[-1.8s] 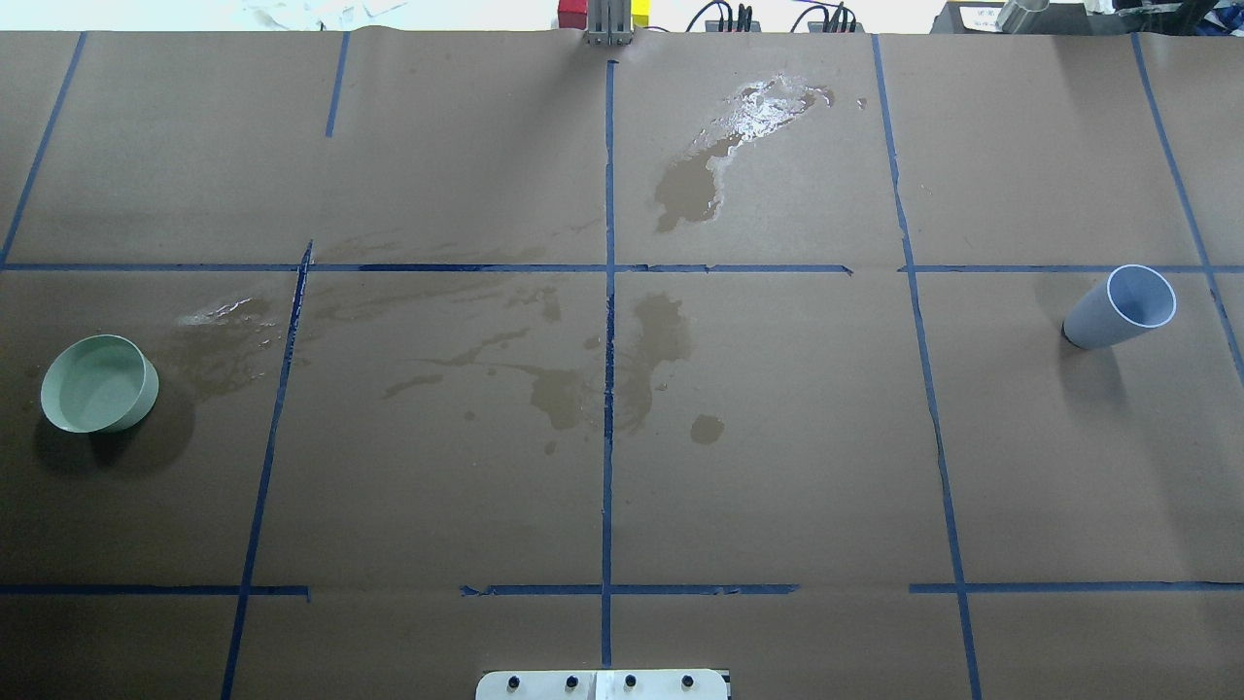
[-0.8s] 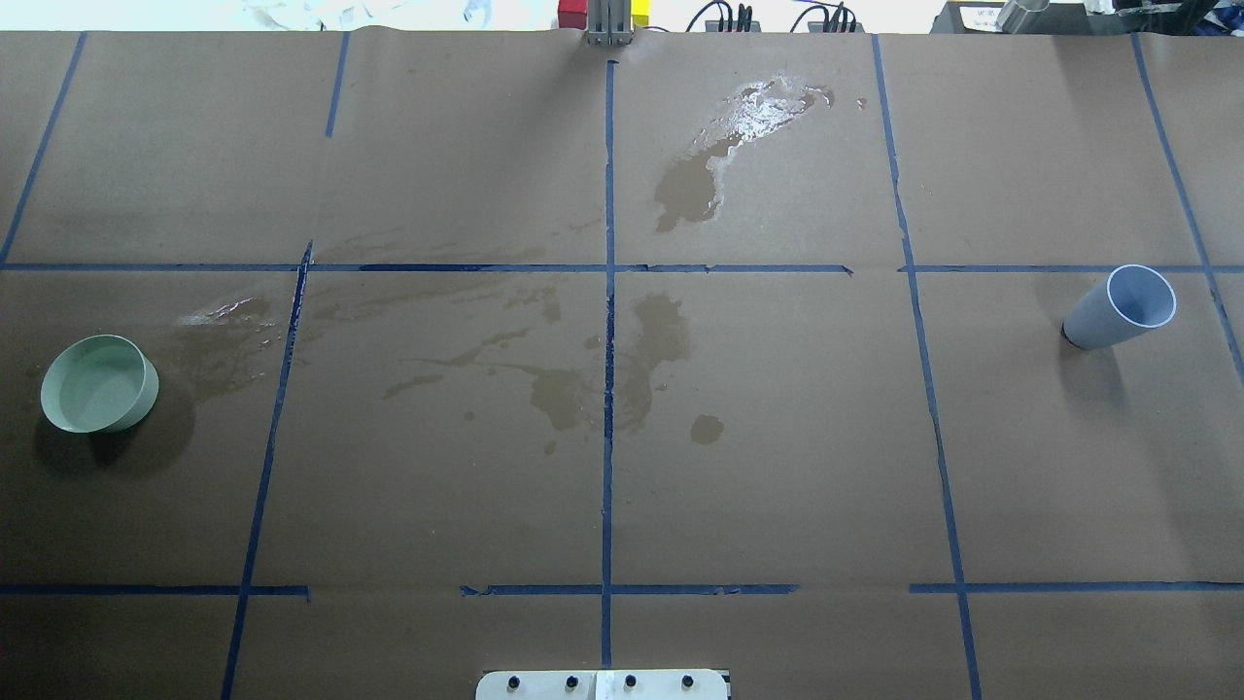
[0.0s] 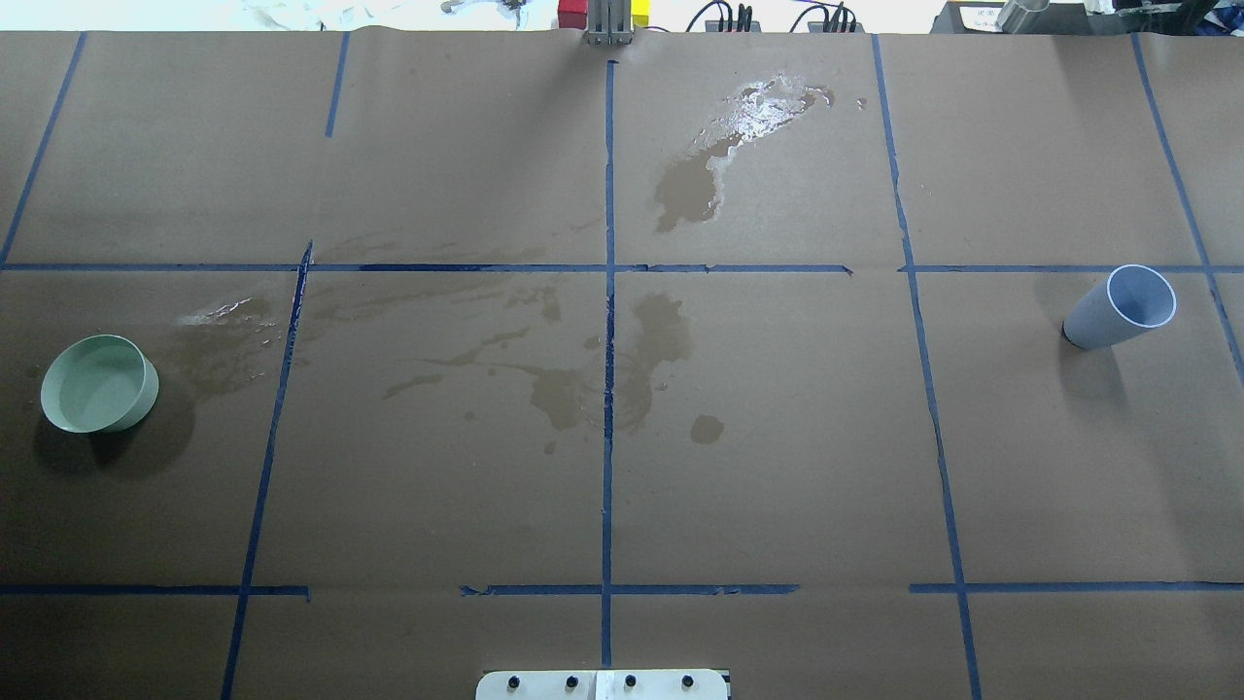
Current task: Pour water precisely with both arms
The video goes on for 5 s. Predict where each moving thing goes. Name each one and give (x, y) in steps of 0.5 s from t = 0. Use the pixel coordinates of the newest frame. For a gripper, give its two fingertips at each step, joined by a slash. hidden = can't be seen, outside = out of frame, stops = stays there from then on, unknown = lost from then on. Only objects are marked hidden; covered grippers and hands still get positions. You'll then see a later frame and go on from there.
light green bowl: (99, 383) (99, 383) (99, 383) (99, 383) (99, 383) (99, 383) (99, 383) (99, 383) (113, 376) (127, 369) (165, 359)
robot's left gripper: outside outside outside outside outside/(28, 387) outside/(47, 382) (0, 380)/(62, 379) (18, 385)/(69, 384) (38, 386)/(73, 387) (66, 382)/(68, 382) (115, 361)/(116, 361)

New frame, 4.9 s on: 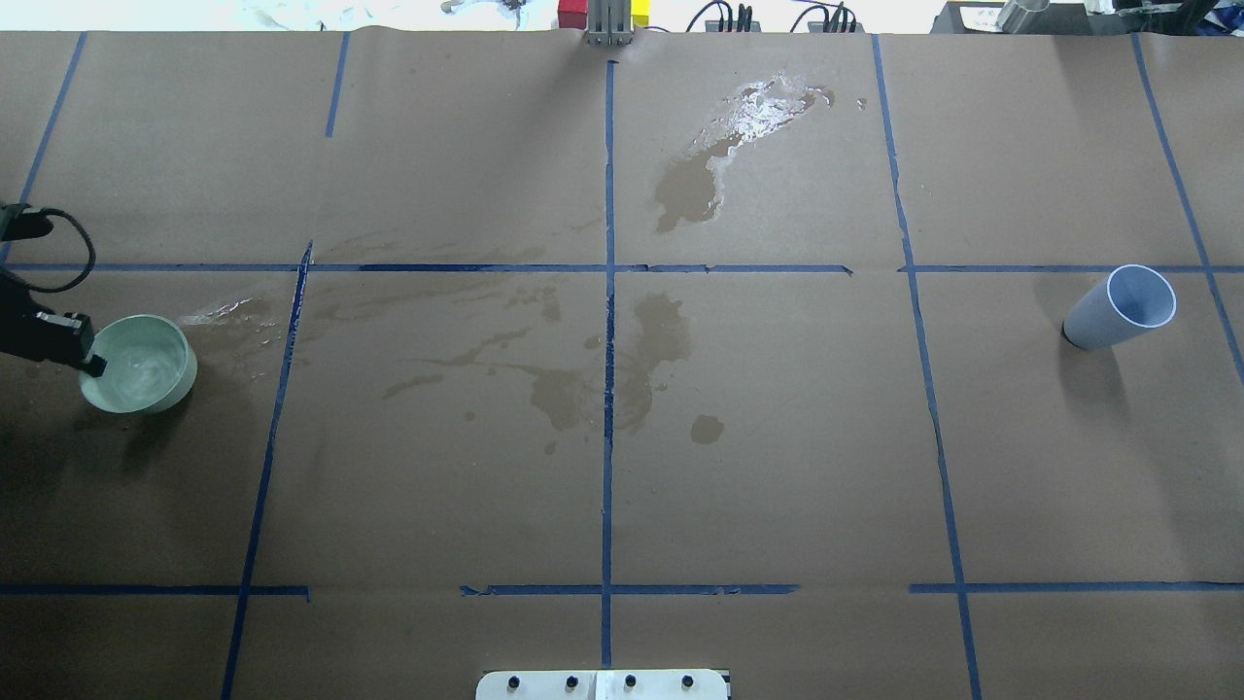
light green bowl: (138, 364) (243, 346) (369, 348) (515, 383) (586, 394) (593, 390) (601, 386) stops
robot's left gripper: (99, 369)/(100, 369) (177, 341)/(179, 340) (328, 353)/(330, 352) (478, 396)/(480, 396) (545, 404)/(547, 404) (561, 399)/(563, 399) (563, 391)/(565, 391) (557, 392)/(566, 391) (544, 389)/(581, 385) (518, 373)/(586, 364) (477, 360)/(546, 349)
robot's right gripper: outside outside outside outside outside outside outside outside outside outside (1223, 390)/outside

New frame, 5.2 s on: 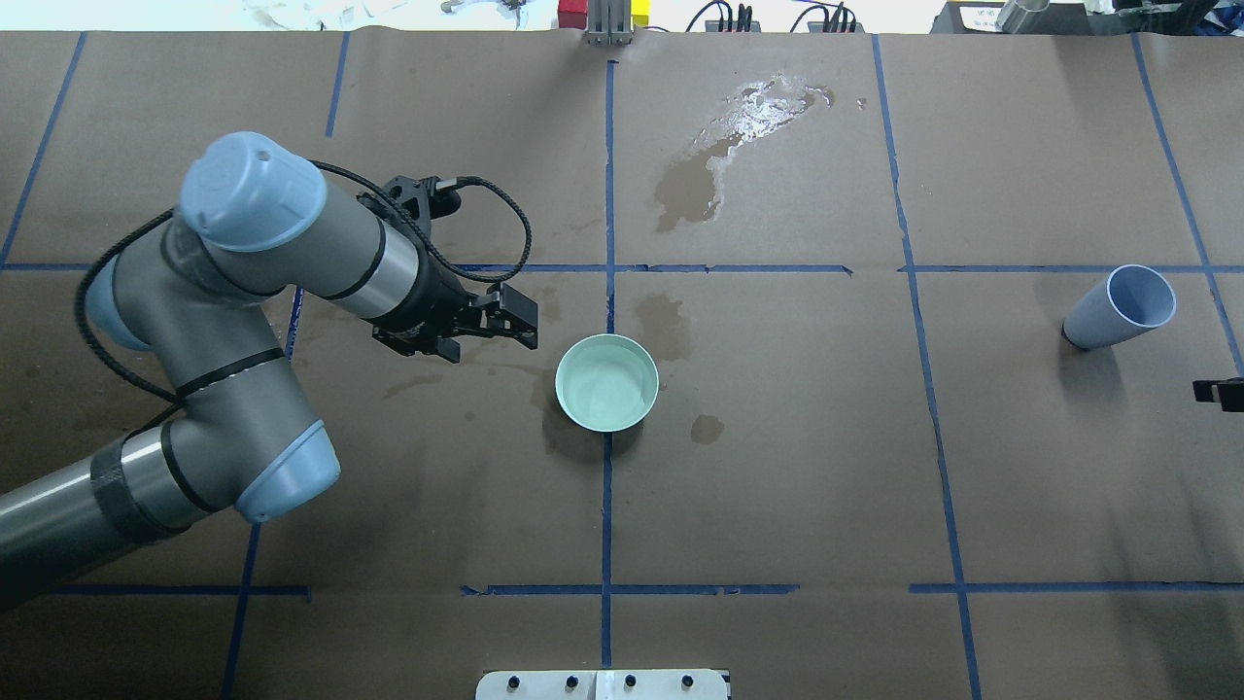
robot's left gripper: (461, 354)/(531, 342) (431, 342)/(501, 329) (417, 339)/(487, 324) (402, 338)/(473, 323) (379, 342)/(449, 327) (367, 342)/(438, 326) stops
robot's right gripper: (1196, 392)/outside (1156, 389)/(1226, 383) (1126, 378)/(1200, 377) (1115, 376)/(1190, 375) (1098, 356)/(1171, 357) (1087, 343)/(1160, 344) (1079, 342)/(1150, 343) (1083, 337)/(1154, 338) (1083, 321)/(1154, 325) (1080, 310)/(1151, 314) (1077, 301)/(1149, 306)

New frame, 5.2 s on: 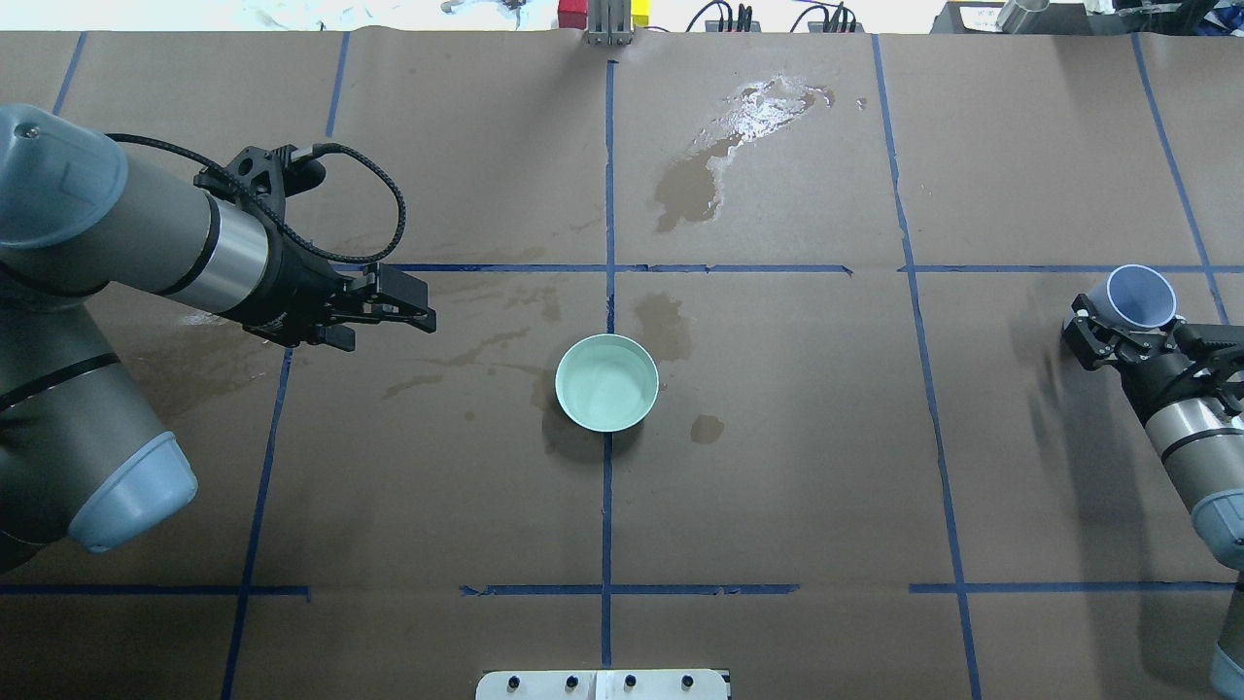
tall light blue cup: (1122, 307) (1110, 300) (1091, 278) (1043, 257) (979, 269) (890, 301) (778, 328) (700, 330) (685, 335) stops
robot's left gripper: (357, 340)/(430, 323) (357, 340)/(430, 323) (357, 340)/(430, 323) (354, 342)/(428, 324) (352, 343)/(427, 326) (338, 357)/(412, 338) (332, 360)/(407, 341) stops
robot's right gripper: (1078, 299)/(1149, 304) (1072, 292)/(1137, 296) (1054, 268)/(1115, 271) (1011, 241)/(1077, 235) (942, 263)/(1008, 250) (849, 299)/(917, 284) (739, 324)/(807, 306) (671, 330)/(736, 307) (653, 339)/(709, 309) (658, 341)/(701, 303) (662, 340)/(692, 298)

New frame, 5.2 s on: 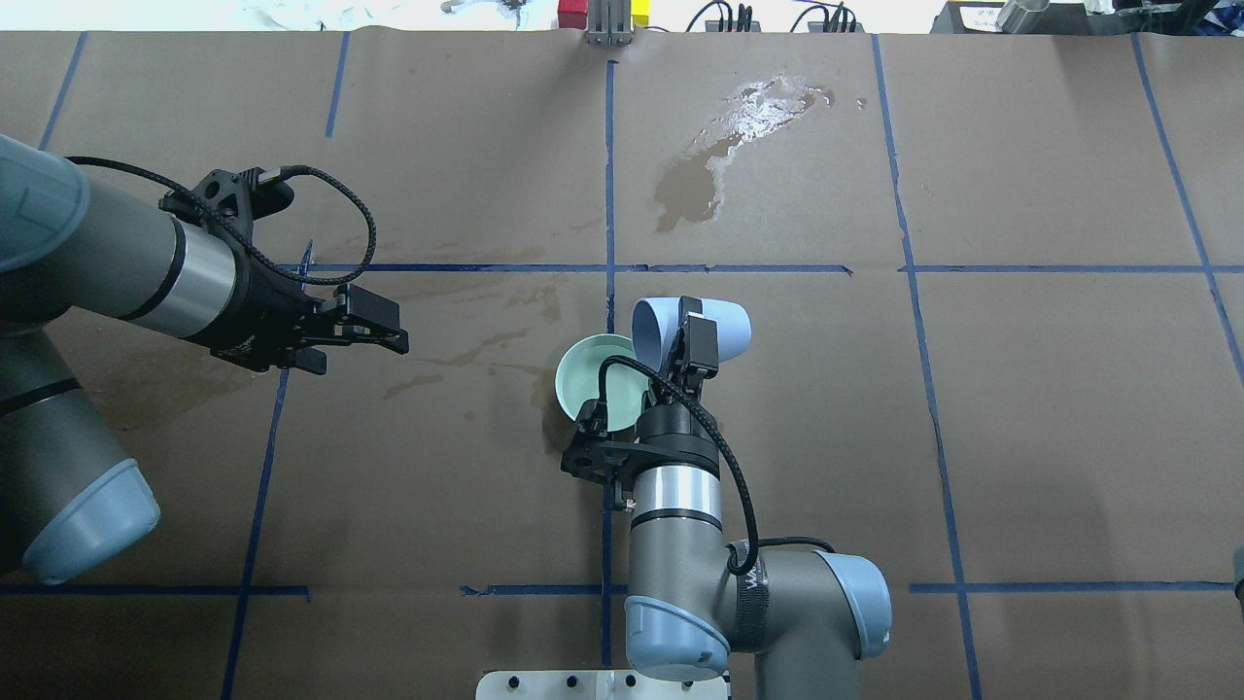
tall light blue cup: (690, 332) (696, 329) (696, 325) (688, 317) (685, 308) (692, 308) (692, 315) (732, 318) (835, 315) (963, 312) (1074, 311)
robot's left gripper: (329, 363)/(403, 344) (328, 363)/(403, 344) (328, 363)/(403, 344) (328, 364)/(403, 345) (329, 364)/(404, 345) (332, 366)/(406, 347) (361, 370)/(435, 349) (389, 362)/(463, 341) (401, 372)/(475, 352) (413, 379)/(487, 358) (415, 381)/(489, 360)
robot's right gripper: (665, 341)/(690, 298) (675, 340)/(687, 295) (679, 338)/(678, 293) (679, 333)/(665, 287) (683, 325)/(659, 280) (673, 319)/(677, 269) (663, 325)/(710, 284) (684, 324)/(755, 308) (808, 287)/(882, 290) (950, 285)/(1021, 294) (1043, 302)/(1108, 311)

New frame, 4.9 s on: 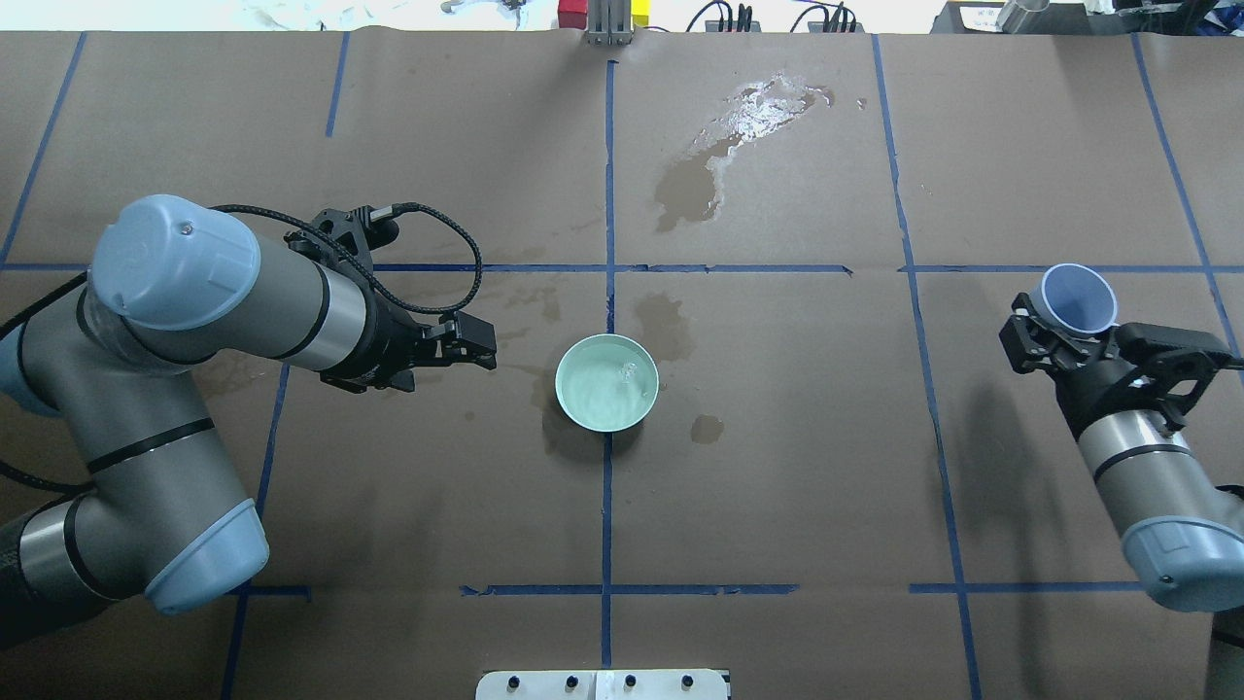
tall light blue cup: (1057, 309) (1121, 315) (1133, 323) (1129, 325) (1122, 325) (1118, 327) (1115, 334) (1117, 337) stops
robot's left gripper: (415, 380)/(489, 360) (416, 381)/(490, 360) (413, 383)/(487, 362) (409, 385)/(485, 363) (407, 386)/(483, 364) (405, 387)/(482, 365) (406, 387)/(483, 364) (406, 386)/(483, 364) (409, 391)/(486, 369) (429, 392)/(505, 371) (470, 385)/(545, 365)
robot's right gripper: (1022, 298)/(1088, 308) (1083, 304)/(1149, 313) (1096, 311)/(1160, 319) (1094, 316)/(1157, 323) (1086, 314)/(1149, 322) (1083, 317)/(1146, 325) (1078, 317)/(1152, 326) (1094, 309)/(1170, 317) (1119, 298)/(1198, 306) (1139, 274)/(1221, 282) (1166, 250)/outside

